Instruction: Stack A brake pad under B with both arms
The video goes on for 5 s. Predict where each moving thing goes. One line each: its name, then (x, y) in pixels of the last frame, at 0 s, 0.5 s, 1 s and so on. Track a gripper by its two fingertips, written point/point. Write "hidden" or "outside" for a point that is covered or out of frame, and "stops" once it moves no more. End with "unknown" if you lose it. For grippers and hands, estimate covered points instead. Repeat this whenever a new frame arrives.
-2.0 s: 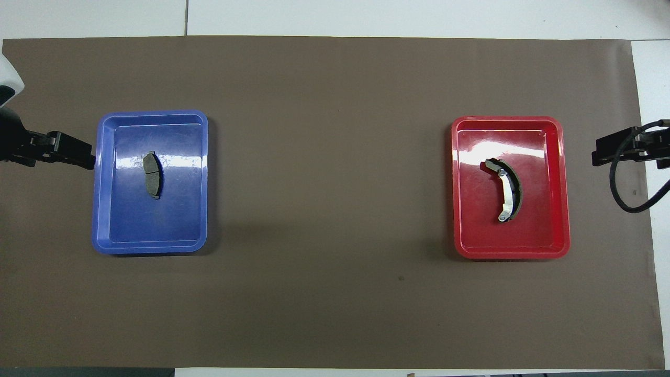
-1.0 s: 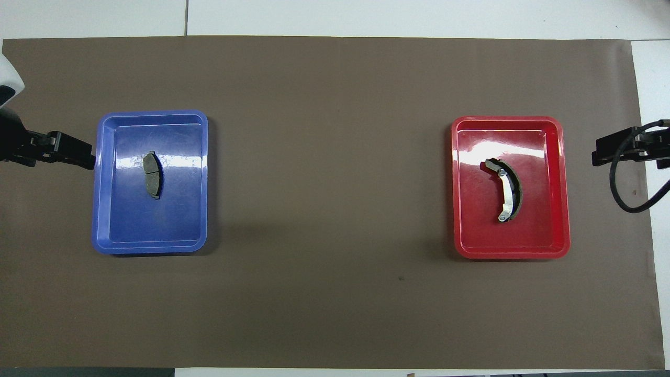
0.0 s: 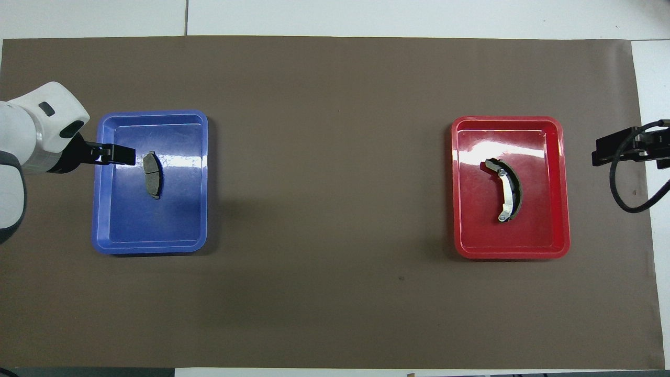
small dark grey brake pad: (153, 175) (153, 175) (153, 175) (153, 175) (153, 174) (167, 152) (257, 172) hidden hidden (313, 191) (313, 191)
robot's left gripper: (127, 156)/(81, 155) (156, 160)/(117, 161) (165, 170)/(129, 172) (165, 176)/(131, 179) (159, 184)/(144, 185) (168, 161)/(152, 161) (262, 179)/(246, 178) (307, 193)/(292, 192) (318, 198)/(304, 197) (314, 197)/(276, 194) (235, 179)/(192, 179)
robot's right gripper: (659, 161)/(598, 158) (659, 161)/(598, 159) (659, 161)/(598, 159) (659, 161)/(598, 159) (659, 161)/(598, 159) (657, 161)/(596, 159) (598, 167)/(549, 166) (545, 180)/(506, 182) (531, 184)/(495, 187) (528, 185)/(494, 190) (520, 186)/(497, 189)

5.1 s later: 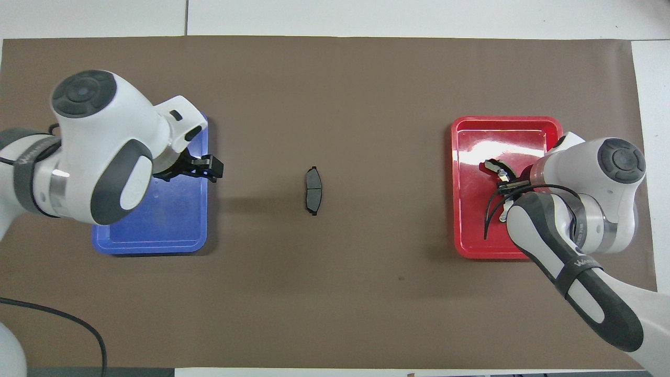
curved black and silver brake shoe: (506, 190) (505, 181) (453, 170) hidden hidden hidden hidden hidden hidden hidden (317, 193)
robot's left gripper: (211, 174)/(169, 174) (136, 168)/(91, 169) (92, 172)/(39, 171) (78, 181)/(24, 180) (78, 174)/(23, 173) (76, 157)/(21, 156) stops
robot's right gripper: (517, 186)/(499, 189) (517, 180)/(500, 183) (469, 163)/(451, 164) (380, 172)/(361, 171) (342, 175)/(325, 175) (336, 187)/(320, 189) (336, 188)/(319, 190) (333, 190)/(317, 192) (332, 190)/(316, 192) (343, 187)/(307, 190) (430, 138)/(385, 133)

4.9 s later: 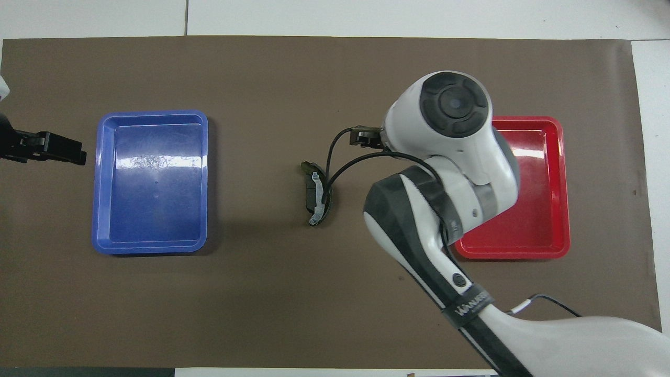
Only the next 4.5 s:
robot's right gripper: (411, 145)/(368, 141) (569, 112)/(516, 106) (651, 158)/(589, 149) (664, 178)/(603, 166) (665, 177)/(603, 166) (668, 164)/(606, 158) outside/(609, 163) stops

